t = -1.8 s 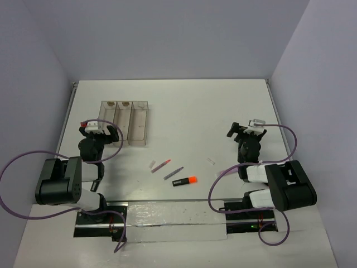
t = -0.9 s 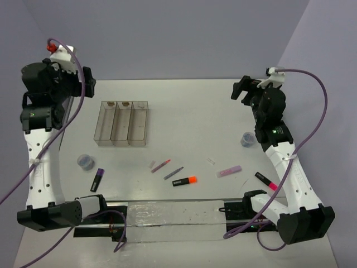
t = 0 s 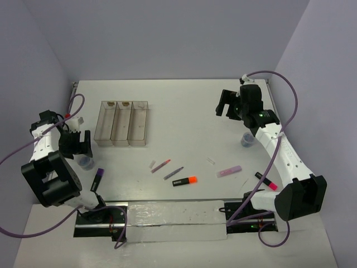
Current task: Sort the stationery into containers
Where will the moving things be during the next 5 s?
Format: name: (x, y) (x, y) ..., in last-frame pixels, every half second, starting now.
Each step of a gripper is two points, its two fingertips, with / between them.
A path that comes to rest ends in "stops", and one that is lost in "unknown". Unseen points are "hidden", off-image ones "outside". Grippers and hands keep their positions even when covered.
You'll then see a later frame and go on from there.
small clear tub of paper clips: (85, 162) (84, 170) (83, 178) (81, 179) (81, 179) (61, 139) (95, 93) (102, 104) (105, 107) (107, 110) (109, 113)
robot's left gripper: (74, 157)/(92, 156) (80, 157)/(86, 156) (76, 161)/(92, 160) (73, 175)/(89, 176) (75, 177)/(87, 177) (56, 136)/(69, 137) (92, 89)/(103, 93) (99, 101)/(110, 104) (102, 105)/(113, 108) (104, 107)/(114, 109) (103, 107)/(116, 110)
robot's right gripper: (217, 109)/(236, 113) (218, 111)/(237, 115) (220, 112)/(239, 115) (220, 112)/(239, 114) (221, 111)/(240, 114) (220, 111)/(240, 113) (220, 113)/(239, 115) (219, 113)/(238, 116) (229, 115)/(247, 121) (240, 121)/(257, 130) (241, 132)/(257, 141)

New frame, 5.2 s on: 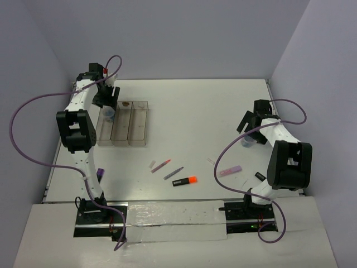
robot's left gripper: (103, 107)/(116, 110) (107, 107)/(120, 109) (107, 103)/(120, 105) (107, 102)/(120, 105) (108, 102)/(120, 105) (106, 96)/(119, 100) (108, 96)/(121, 100) (110, 91)/(123, 95) (111, 86)/(123, 91) stops
robot's right gripper: (242, 133)/(258, 142) (241, 136)/(257, 145) (242, 140)/(257, 148) (243, 137)/(255, 143) (240, 142)/(255, 148) (241, 138)/(258, 144) (240, 129)/(258, 132) (246, 129)/(265, 124) (247, 136)/(263, 128) (244, 146)/(258, 139) (246, 144)/(259, 137)

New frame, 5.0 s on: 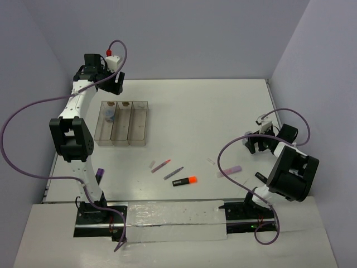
small clear tub of paper clips: (248, 139) (248, 139) (248, 139) (247, 136) (242, 125) (195, 108) (168, 111) (160, 118) (157, 123) (158, 121) (159, 121)
robot's left gripper: (109, 85)/(122, 91) (108, 85)/(121, 91) (109, 85)/(122, 91) (109, 84)/(122, 90) (113, 78)/(126, 84) (125, 72)/(138, 81) (134, 78)/(141, 91) (142, 80)/(147, 99) (147, 99)/(150, 120) (152, 109)/(151, 131) (156, 110)/(157, 129)
robot's right gripper: (246, 144)/(259, 137) (243, 143)/(256, 136) (243, 143)/(254, 136) (243, 141)/(253, 135) (237, 129)/(246, 121) (191, 115)/(194, 102) (164, 119)/(165, 106) (157, 128)/(157, 115) (154, 132)/(154, 119) stops

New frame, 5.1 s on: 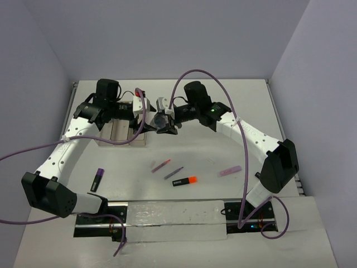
small clear tub of paper clips: (160, 121) (160, 119) (158, 119) (157, 114) (156, 113) (156, 112) (156, 111) (156, 110) (153, 105) (149, 95) (139, 77)
robot's left gripper: (156, 111)/(157, 128) (157, 111)/(159, 128) (154, 104)/(159, 113) (153, 108)/(158, 113) (152, 109)/(157, 112) (153, 110)/(157, 111) (153, 105)/(156, 104) (154, 104)/(156, 103) (153, 105)/(156, 104) (145, 92)/(147, 89) (133, 73)/(134, 67)
robot's right gripper: (156, 132)/(154, 117) (156, 131)/(155, 116) (156, 129)/(155, 114) (154, 124)/(154, 109) (152, 121)/(154, 106) (152, 121)/(154, 106) (151, 117)/(153, 102) (149, 117)/(152, 102) (149, 118)/(153, 97) (153, 106)/(162, 87) (148, 89)/(157, 74)

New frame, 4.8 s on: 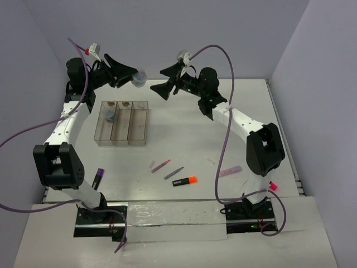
small clear tub of paper clips: (139, 78) (138, 74) (138, 75) (139, 74) (139, 74) (139, 74) (139, 76) (142, 85) (146, 89) hidden hidden
robot's left gripper: (134, 75)/(136, 70) (133, 72)/(134, 65) (134, 74)/(134, 67) (134, 74)/(135, 67) (135, 73)/(135, 67) (135, 73)/(135, 66) (135, 74)/(135, 67) (128, 61)/(136, 61) (138, 63)/(152, 76) (141, 77)/(155, 90) (142, 83)/(155, 93)
robot's right gripper: (150, 86)/(160, 72) (138, 89)/(145, 72) (134, 82)/(142, 66) (133, 82)/(140, 66) (133, 84)/(141, 69) (134, 84)/(141, 71) (135, 83)/(140, 73) (139, 95)/(144, 86) (142, 94)/(148, 86) (143, 96)/(149, 87) (143, 98)/(149, 90)

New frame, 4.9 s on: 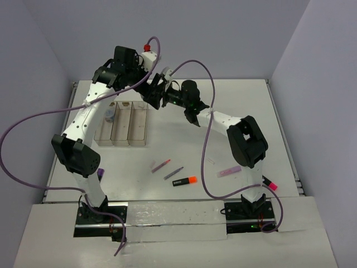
small clear tub of paper clips: hidden (147, 90) (147, 90) (145, 91) (121, 104) (105, 122) (105, 125) (105, 127) (106, 130) stops
robot's left gripper: (141, 81)/(155, 92) (141, 84)/(155, 92) (144, 85)/(154, 90) (143, 87)/(153, 91) (117, 101)/(128, 102) (99, 119)/(111, 119) (97, 123)/(109, 122) (100, 127)/(111, 126) (99, 127)/(112, 125) (88, 117)/(104, 121) (90, 177)/(107, 185)
robot's right gripper: (143, 98)/(149, 90) (143, 98)/(149, 89) (143, 96)/(149, 88) (142, 99)/(150, 88) (144, 102)/(153, 88) (156, 102)/(167, 89) (165, 105)/(177, 93) (167, 105)/(179, 93) (168, 104)/(181, 91) (172, 105)/(185, 91) (176, 109)/(190, 97)

